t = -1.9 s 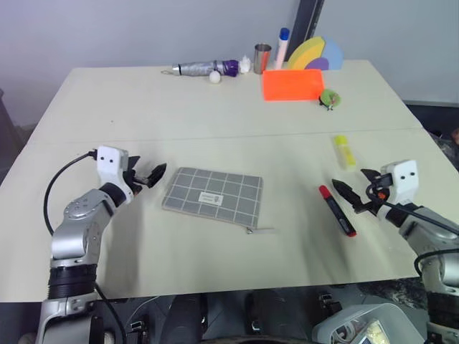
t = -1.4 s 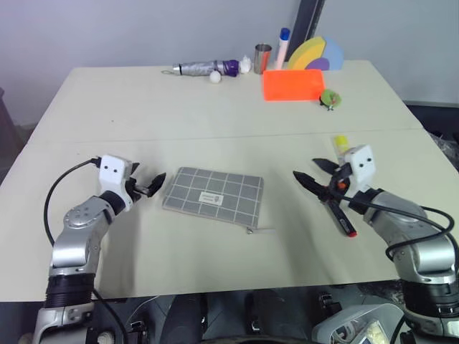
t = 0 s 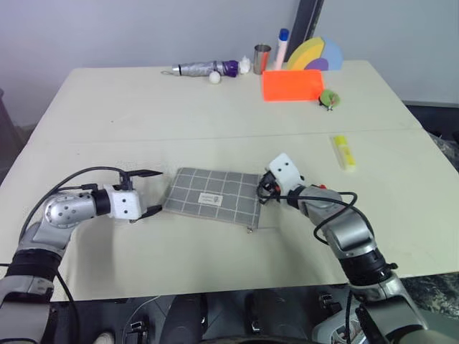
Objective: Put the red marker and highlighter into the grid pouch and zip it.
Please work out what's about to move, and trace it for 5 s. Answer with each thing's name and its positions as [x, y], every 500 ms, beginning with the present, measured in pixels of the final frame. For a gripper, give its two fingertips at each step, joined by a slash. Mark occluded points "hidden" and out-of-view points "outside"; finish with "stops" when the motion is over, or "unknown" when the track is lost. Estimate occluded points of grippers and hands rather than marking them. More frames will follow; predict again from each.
grey grid zipper pouch: [213, 197] [214, 193] [213, 193] [210, 196] [208, 198] [210, 187] [229, 155] [251, 144] [254, 145] [263, 150] [273, 152]
left gripper: [163, 173]/[164, 206] [173, 177]/[172, 211] [178, 181]/[176, 215] [183, 189]/[180, 216] [188, 197]/[185, 216] [192, 193]/[190, 203] [203, 167]/[207, 170] [228, 158]/[232, 159] [232, 158]/[235, 160] [237, 160]/[240, 161] [248, 161]/[251, 163]
right gripper: [257, 195]/[261, 184] [250, 188]/[255, 177] [245, 186]/[250, 174] [246, 186]/[250, 175] [246, 187]/[250, 176] [261, 178]/[263, 165] [285, 156]/[294, 139] [275, 147]/[300, 133] [275, 141]/[289, 134] [262, 157]/[265, 154] [242, 178]/[245, 174]

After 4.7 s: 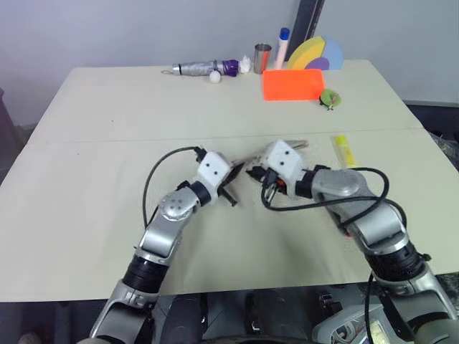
grey grid zipper pouch: [270, 153] [276, 151] [273, 147] [273, 151] [274, 150] [276, 153] [280, 161] [284, 172] [285, 168] [264, 146] [260, 143]
red and black marker: [337, 211] [337, 211] [337, 211] [337, 211] [335, 192] [330, 172] [323, 175] [286, 185] [288, 171] [269, 148] [265, 146]
left gripper: [242, 161]/[245, 163] [254, 162]/[257, 164] [245, 158]/[248, 161] [248, 162]/[251, 165] [248, 161]/[251, 163] [249, 163]/[252, 166] [252, 170]/[254, 173] [260, 183]/[260, 186] [255, 176]/[257, 179] [241, 156]/[244, 159] [239, 154]/[242, 157]
right gripper: [246, 171]/[250, 168] [238, 183]/[241, 179] [293, 184]/[310, 166] [329, 225]/[349, 216] [338, 202]/[343, 197] [334, 181]/[338, 174] [329, 182]/[332, 175] [290, 188]/[290, 183] [316, 181]/[329, 149] [334, 160]/[346, 144] [345, 161]/[353, 155]

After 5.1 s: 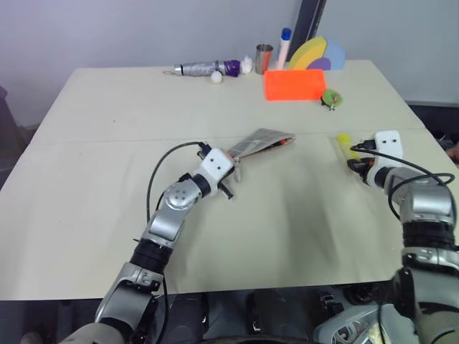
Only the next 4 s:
grey grid zipper pouch: [260, 143] [271, 152] [277, 155] [282, 170] [288, 167] [279, 131] [279, 132] [278, 134] [277, 156]
red and black marker: [265, 146] [277, 153] [281, 154] [286, 170] [289, 166] [285, 125] hidden [283, 127] hidden
yellow highlighter: [349, 150] [313, 161] [306, 166] [299, 180] [291, 174] [280, 129] hidden hidden hidden
left gripper: [239, 154]/[242, 157] [247, 162]/[250, 165] [250, 162]/[252, 165] [261, 178]/[261, 182] [264, 176]/[265, 180] [258, 144]/[261, 146] [256, 145]/[260, 147] [255, 147]/[257, 149] [244, 156]/[254, 166]
right gripper: [347, 162]/[354, 158] [322, 174]/[330, 162] [313, 177]/[320, 165] [301, 188]/[298, 172] [292, 186]/[300, 148] [273, 181]/[286, 154] [262, 156]/[271, 149] [290, 135]/[294, 131] [323, 129]/[344, 113]

